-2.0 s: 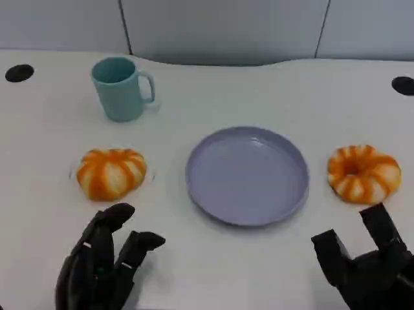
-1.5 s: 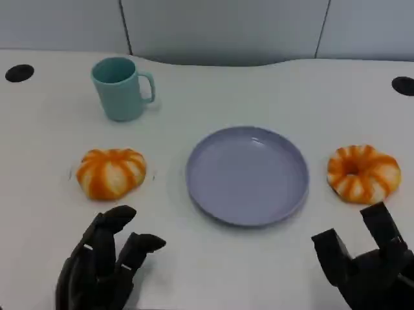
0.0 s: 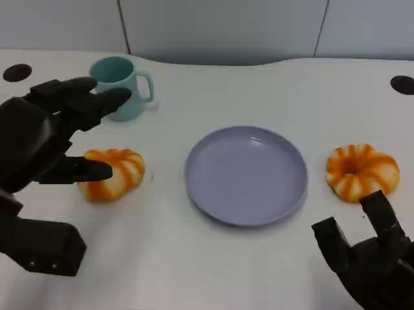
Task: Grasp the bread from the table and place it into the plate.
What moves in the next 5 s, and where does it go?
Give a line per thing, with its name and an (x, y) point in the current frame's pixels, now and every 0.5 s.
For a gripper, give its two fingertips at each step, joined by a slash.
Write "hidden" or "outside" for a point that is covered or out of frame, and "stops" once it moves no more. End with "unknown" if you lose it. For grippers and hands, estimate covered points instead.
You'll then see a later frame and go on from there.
orange striped bread: (111, 174) (111, 174) (111, 174) (112, 171) (112, 169) (111, 165) (141, 99) (198, 78) (253, 103) (234, 154) (241, 156)
left gripper: (111, 171)/(129, 94) (114, 191)/(132, 127) (113, 203)/(129, 156) (110, 194)/(129, 155) (109, 190)/(128, 154) (106, 185)/(124, 154) (127, 127)/(155, 94) (179, 107)/(213, 79) (228, 130)/(267, 108) (233, 150)/(272, 118) (235, 149)/(274, 118)
right gripper: (323, 222)/(371, 195) (322, 221)/(371, 194) (325, 223)/(375, 197) (323, 224)/(373, 197) (324, 225)/(375, 198) (322, 225)/(371, 199) (319, 206)/(369, 181) (321, 203)/(370, 178) (327, 209)/(378, 185) (322, 211)/(373, 186) (322, 211)/(373, 186)

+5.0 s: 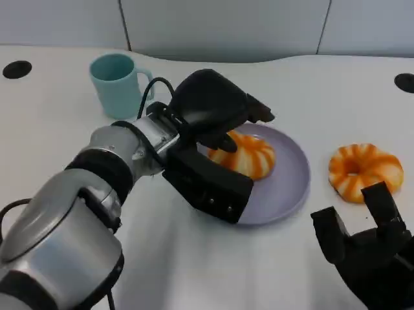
orange striped bread: (241, 156) (242, 157) (243, 157) (244, 156) (246, 156) (247, 156) stops
left gripper: (235, 149)/(274, 118) (218, 143)/(257, 94) (201, 138)/(241, 70) (177, 157)/(207, 80) (154, 177)/(173, 89) (130, 196)/(140, 98) (109, 214)/(107, 124) (117, 193)/(105, 129) (133, 171)/(102, 142) (149, 186)/(110, 157) (148, 187)/(109, 157)
right gripper: (322, 211)/(373, 186) (319, 213)/(369, 188) (315, 215)/(365, 190) (312, 217)/(362, 191) (310, 218)/(359, 193) (307, 220)/(356, 194) (301, 213)/(347, 187) (305, 214)/(352, 188) (310, 215)/(358, 190) stops

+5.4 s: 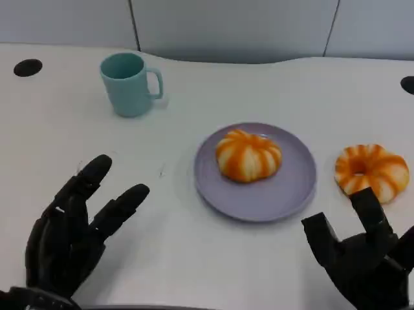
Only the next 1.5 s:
left gripper: (148, 188)/(109, 158) (146, 193)/(108, 162) (151, 199)/(114, 167) (156, 202)/(120, 169)
right gripper: (312, 217)/(360, 192) (308, 222)/(356, 196) (306, 225)/(353, 198) (305, 225)/(353, 199)

